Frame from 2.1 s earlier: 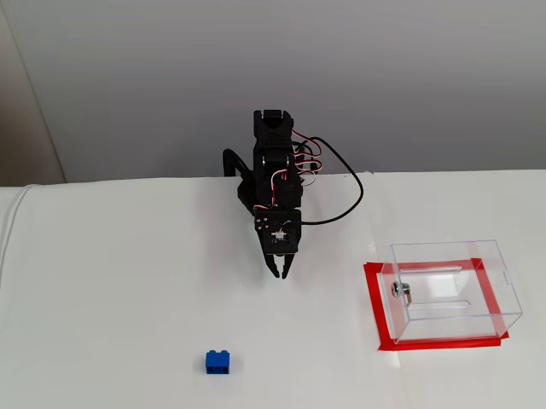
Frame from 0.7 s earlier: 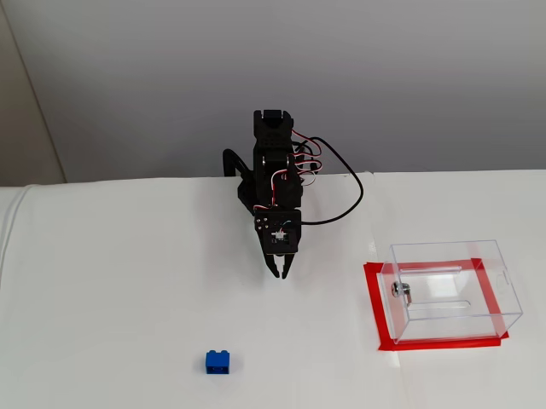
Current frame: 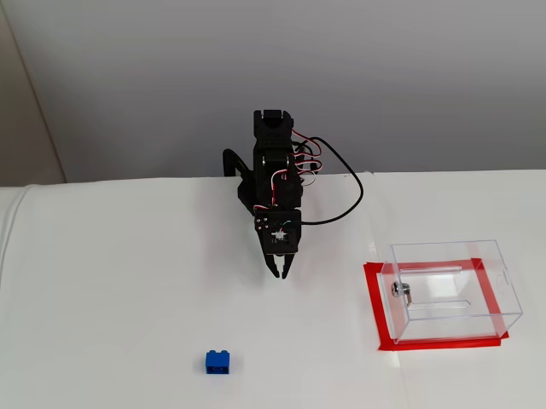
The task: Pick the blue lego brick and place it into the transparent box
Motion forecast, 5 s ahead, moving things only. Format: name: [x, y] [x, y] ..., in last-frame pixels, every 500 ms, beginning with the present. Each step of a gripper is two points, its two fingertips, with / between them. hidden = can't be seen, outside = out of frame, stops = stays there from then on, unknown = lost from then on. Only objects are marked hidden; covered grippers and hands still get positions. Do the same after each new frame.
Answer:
gripper: [280, 279]/[279, 279] [280, 279]/[279, 279] [280, 279]/[279, 279] [280, 279]/[279, 279] [280, 279]/[279, 279] [280, 279]/[279, 279] [286, 277]/[285, 277] [302, 269]/[302, 270] [293, 275]/[293, 276] [300, 281]/[300, 281] [243, 279]/[242, 279]

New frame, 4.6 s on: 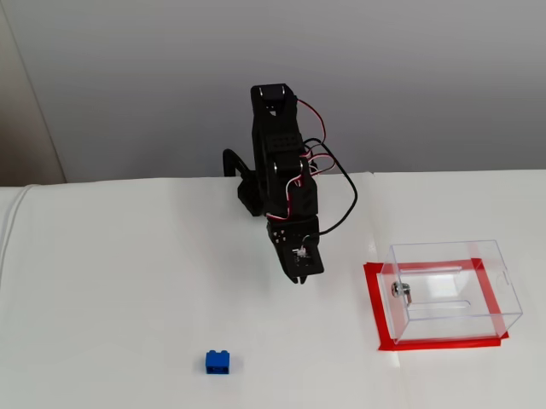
gripper: [299, 283]/[299, 283] [230, 276]/[230, 276] [210, 286]/[210, 286] [210, 306]/[209, 306] [215, 313]/[208, 313] [218, 316]/[186, 312] [222, 321]/[198, 306] [222, 350]/[198, 334] [221, 363]/[200, 345] [205, 364]/[187, 344] [209, 378]/[190, 358]

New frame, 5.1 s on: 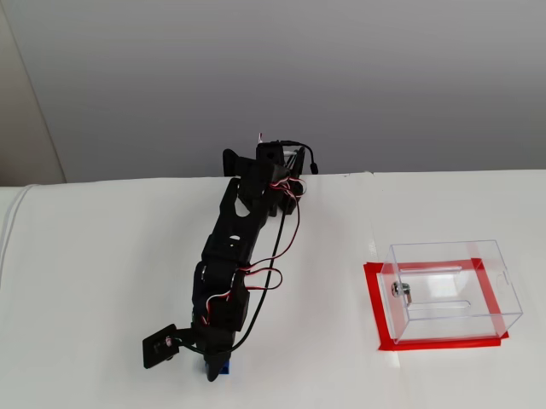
blue lego brick: [218, 362] [218, 362] [218, 362] [218, 364] [219, 368] [220, 370] [221, 360] [231, 342] [294, 309] [397, 278] [454, 256]
gripper: [212, 379]/[193, 359] [221, 382]/[202, 362] [223, 382]/[204, 362] [223, 382]/[204, 363] [225, 374]/[213, 362] [225, 373]/[219, 366] [223, 373]/[215, 366] [239, 340]/[228, 336] [298, 310]/[285, 309] [396, 276]/[385, 280] [451, 251]/[445, 258]

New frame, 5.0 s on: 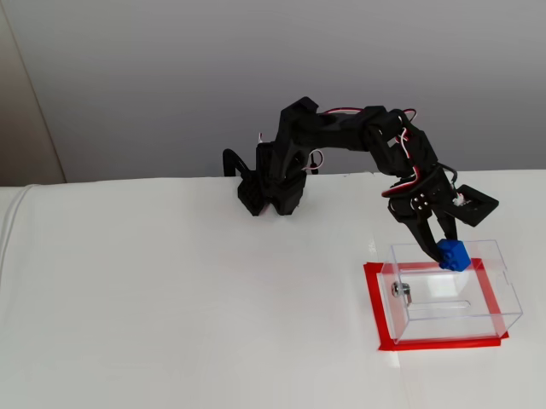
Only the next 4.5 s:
blue lego brick: [454, 256] [465, 259] [457, 276] [436, 299] stops
gripper: [451, 251]/[445, 258] [469, 259]/[465, 267] [471, 258]/[468, 265] [471, 258]/[464, 276] [470, 257]/[469, 261] [454, 263]/[454, 263] [372, 254]/[372, 254] [301, 247]/[301, 247] [287, 260]/[287, 260] [277, 273]/[277, 273]

